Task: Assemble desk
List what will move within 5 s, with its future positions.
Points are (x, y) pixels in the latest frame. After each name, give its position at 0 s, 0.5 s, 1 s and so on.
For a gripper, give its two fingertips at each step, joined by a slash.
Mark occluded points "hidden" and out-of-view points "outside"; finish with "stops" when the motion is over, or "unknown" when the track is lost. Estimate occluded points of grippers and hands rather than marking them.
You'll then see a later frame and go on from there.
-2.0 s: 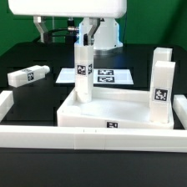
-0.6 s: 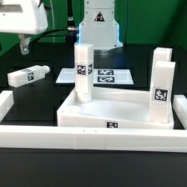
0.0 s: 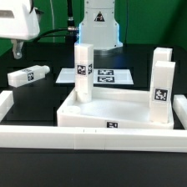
white desk leg: (28, 76) (28, 76) (28, 76) (28, 76) (28, 76) (28, 76) (28, 76) (28, 75) (26, 74) (25, 67) (24, 63)
gripper: outside/(14, 58) outside/(20, 61) (4, 61)/(22, 64) (4, 65)/(21, 69) (4, 65)/(22, 68) (3, 67)/(21, 71) (5, 72)/(23, 77) (6, 73)/(24, 78) (9, 75)/(18, 78) (8, 71)/(17, 73) (7, 61)/(16, 63)

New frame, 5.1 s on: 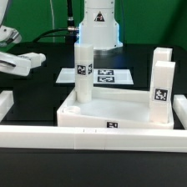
white desk leg: (24, 62) (20, 66) (18, 72) (23, 63) (32, 65) (40, 65) (47, 64) (51, 68) (65, 72) (68, 75) (70, 77)
gripper: (7, 61)/(16, 64) (3, 62)/(13, 65) (5, 62)/(15, 65) (7, 51)/(17, 53) (25, 41)/(36, 43) (31, 42)/(43, 43) (38, 38)/(53, 39) (42, 40)/(58, 42) (56, 43)/(72, 44) (64, 47)/(80, 49) (64, 50)/(80, 51)

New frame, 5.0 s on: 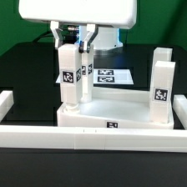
white desk leg: (70, 77) (70, 82) (73, 82) (73, 82) (74, 82) (74, 82) (74, 82) (74, 82) (72, 82) (70, 82) (70, 82)
gripper: (64, 50)/(80, 51) (64, 55)/(79, 57) (60, 55)/(82, 57) (50, 50)/(85, 55) (48, 45)/(84, 49) (47, 46)/(83, 50) (48, 50)/(84, 54) (51, 50)/(88, 54) (53, 57)/(87, 61) (61, 58)/(77, 60) (62, 58)/(77, 60)

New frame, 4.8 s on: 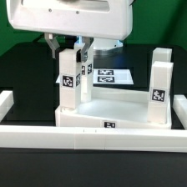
white desk leg: (70, 82) (71, 82) (71, 82) (72, 83) (75, 86) stops
white desk top with legs: (116, 109) (116, 109) (116, 109) (116, 108) (111, 105) stops
gripper: (62, 58)/(77, 60) (63, 58)/(74, 61) (65, 58)/(72, 62) (69, 58)/(71, 63) (74, 61)/(68, 65) (74, 58)/(74, 68) (68, 59)/(81, 67) (62, 62)/(92, 68) (58, 63)/(93, 66) (66, 64)/(83, 65) (68, 63)/(82, 66)

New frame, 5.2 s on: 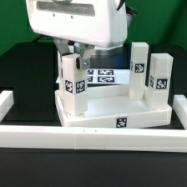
white desk leg: (75, 86) (76, 87) (76, 87) (76, 87) (76, 87) (76, 87) (76, 87) (72, 87) (71, 87) (69, 87) (71, 88)
white desk top with legs: (111, 105) (110, 105) (110, 105) (110, 105) (110, 105) (110, 105) (110, 105) (109, 106) (109, 106) (109, 106) (107, 106)
gripper: (69, 64)/(80, 67) (72, 64)/(78, 68) (75, 64)/(75, 69) (72, 61)/(81, 71) (67, 62)/(86, 70) (60, 63)/(93, 68) (53, 64)/(93, 66) (61, 65)/(80, 65) (62, 64)/(79, 65) (60, 63)/(73, 66) (66, 63)/(71, 68)

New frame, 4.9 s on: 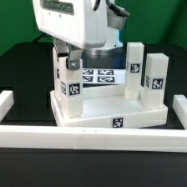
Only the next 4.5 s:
white desk top with legs: (107, 106) (106, 105) (106, 105) (106, 105) (106, 105) (106, 105) (107, 106) (110, 108) (113, 111) (115, 112)
gripper: (64, 63)/(71, 67) (68, 64)/(69, 68) (67, 62)/(72, 71) (59, 62)/(83, 70) (52, 63)/(88, 69) (54, 67)/(93, 69) (58, 68)/(87, 68) (64, 68)/(82, 69) (61, 67)/(76, 70) (64, 67)/(73, 71)

